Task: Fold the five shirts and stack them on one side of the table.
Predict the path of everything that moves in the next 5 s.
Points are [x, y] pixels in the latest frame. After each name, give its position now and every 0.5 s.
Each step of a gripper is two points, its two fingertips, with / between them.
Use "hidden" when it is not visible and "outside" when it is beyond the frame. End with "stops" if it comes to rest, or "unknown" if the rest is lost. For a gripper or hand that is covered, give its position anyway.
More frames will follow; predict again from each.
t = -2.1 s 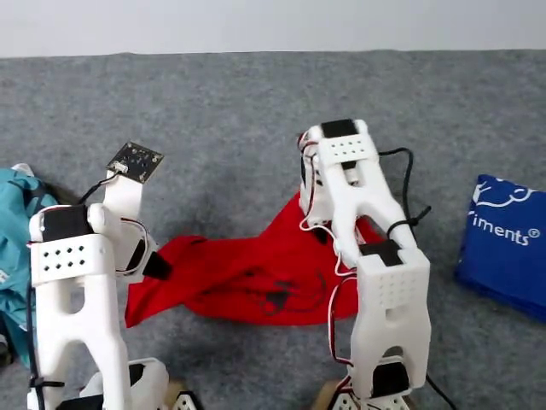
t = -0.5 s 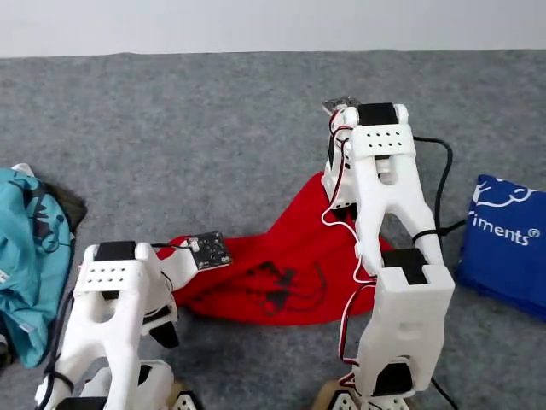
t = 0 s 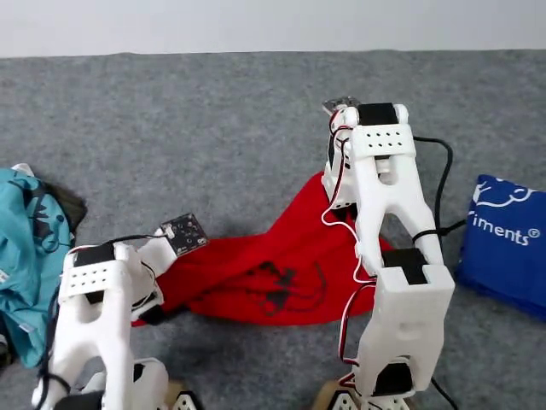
red t-shirt: [276, 261] [273, 261] [270, 253] [270, 240] [282, 210] [290, 189] [294, 186] [291, 178] [287, 198] [282, 235] [268, 218]
left gripper: [156, 322]/[143, 311] [155, 313]/[145, 305] [134, 256]/[128, 248] [123, 200]/[118, 193] [134, 147]/[125, 140] [103, 106]/[93, 100] [95, 130]/[83, 124] [39, 156]/[26, 147] [19, 177]/[4, 165] [23, 195]/[5, 180] [88, 163]/[72, 153]
right gripper: [346, 217]/[355, 215] [346, 217]/[355, 215] [351, 189]/[360, 188] [368, 160]/[377, 159] [429, 131]/[443, 132] [478, 121]/[497, 128] [511, 96]/[529, 104] [532, 71]/[541, 77] [540, 84]/[544, 89] [539, 121]/[544, 126] [444, 83]/[456, 84]

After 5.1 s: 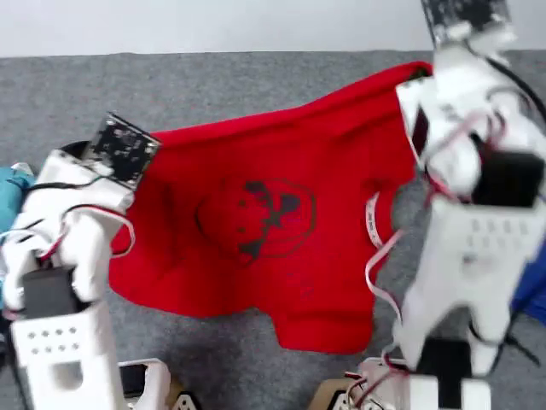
red t-shirt: [264, 212] [260, 205] [263, 198] [264, 218] [265, 233] [263, 240] [263, 244] stops
left gripper: [104, 154]/[89, 145] [133, 132]/[121, 125] [150, 120]/[141, 113] [160, 168]/[152, 162] [160, 212]/[153, 205] [152, 223]/[145, 216] [148, 230]/[141, 224] [148, 240]/[140, 233] [150, 248]/[126, 229] [135, 212]/[106, 196] [148, 213]/[124, 199]
right gripper: [420, 72]/[433, 72] [387, 65]/[398, 63] [380, 73]/[390, 72] [377, 127]/[386, 125] [375, 179]/[384, 176] [366, 238]/[376, 235] [361, 283]/[370, 280] [357, 309]/[366, 306] [346, 313]/[367, 306] [346, 278]/[374, 270] [361, 266]/[389, 261]

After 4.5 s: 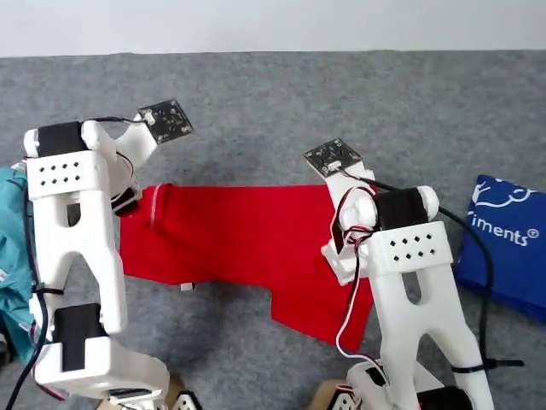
left gripper: [135, 212]/[106, 196] [148, 213]/[124, 199] [153, 204]/[136, 194] [157, 196]/[143, 188] [161, 198]/[142, 188] [163, 197]/[150, 189] [171, 195]/[164, 190] [171, 195]/[164, 190] [160, 195]/[153, 190] [132, 195]/[125, 190] [136, 184]/[124, 177]
right gripper: [346, 278]/[374, 270] [361, 266]/[389, 261] [380, 264]/[409, 264] [400, 265]/[427, 269] [406, 266]/[433, 270] [407, 265]/[434, 269] [387, 247]/[413, 247] [351, 222]/[376, 217] [347, 219]/[366, 213] [348, 216]/[358, 213] [348, 215]/[357, 213]

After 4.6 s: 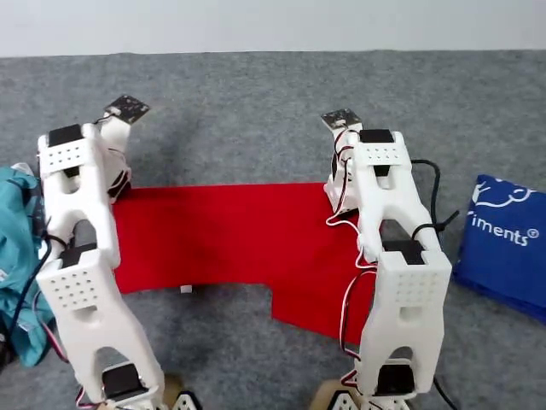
red t-shirt: [259, 246] [260, 246] [260, 245] [260, 245] [261, 243] [261, 243] [261, 243] [261, 243] [261, 243] [260, 242] [255, 236]
left gripper: [126, 195]/[119, 190] [138, 181]/[125, 174] [149, 167]/[130, 157] [158, 153]/[133, 141] [152, 143]/[125, 130] [167, 162]/[140, 147] [226, 227]/[207, 207] [284, 292]/[274, 268] [320, 331]/[316, 311] [323, 320]/[320, 311] [317, 279]/[313, 271]
right gripper: [348, 215]/[357, 213] [348, 215]/[357, 213] [348, 215]/[357, 213] [348, 213]/[358, 210] [345, 200]/[365, 195] [343, 195]/[369, 188] [398, 214]/[422, 216] [453, 234]/[476, 243] [486, 246]/[508, 260] stops

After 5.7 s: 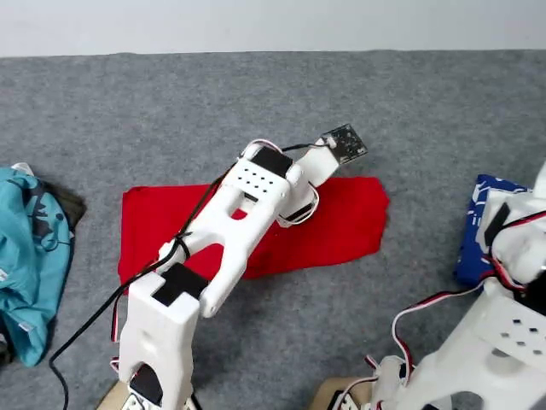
red t-shirt: [252, 231] [252, 231] [252, 231] [253, 231] [253, 231] [254, 231] [272, 227] [291, 225] [311, 225] [317, 226] [317, 226]
left gripper: [300, 220]/[290, 212] [259, 188]/[239, 174] [165, 198]/[135, 193] [160, 211]/[137, 206] [155, 223]/[140, 219] [150, 236]/[142, 232] [218, 214]/[210, 210] [290, 196]/[282, 192] [348, 203]/[340, 197] [363, 219]/[355, 212] [320, 186]/[304, 177]
right gripper: [485, 246]/[507, 260] [485, 246]/[507, 260] [483, 244]/[505, 258] [478, 243]/[501, 257] [473, 242]/[496, 256] [467, 241]/[491, 255] [472, 242]/[496, 255] [479, 244]/[503, 258] [491, 253]/[512, 266] [491, 253]/[512, 266] [461, 240]/[484, 249]

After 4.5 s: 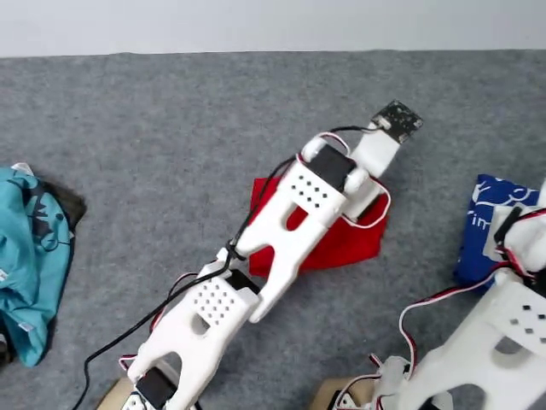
left gripper: [363, 219]/[355, 212] [320, 186]/[304, 177] [277, 153]/[253, 142] [219, 158]/[190, 145] [148, 197]/[121, 187] [107, 206]/[84, 202] [99, 210]/[77, 207] [99, 210]/[77, 207] [99, 210]/[77, 207] [101, 210]/[79, 207] [149, 206]/[127, 201]
right gripper: [491, 253]/[512, 266] [461, 240]/[484, 249] [430, 227]/[455, 232] [388, 206]/[415, 208] [322, 191]/[347, 187] [272, 211]/[295, 202] [285, 229]/[299, 223] [323, 221]/[331, 219] [351, 218]/[363, 218] [337, 205]/[356, 202] [317, 192]/[340, 186]

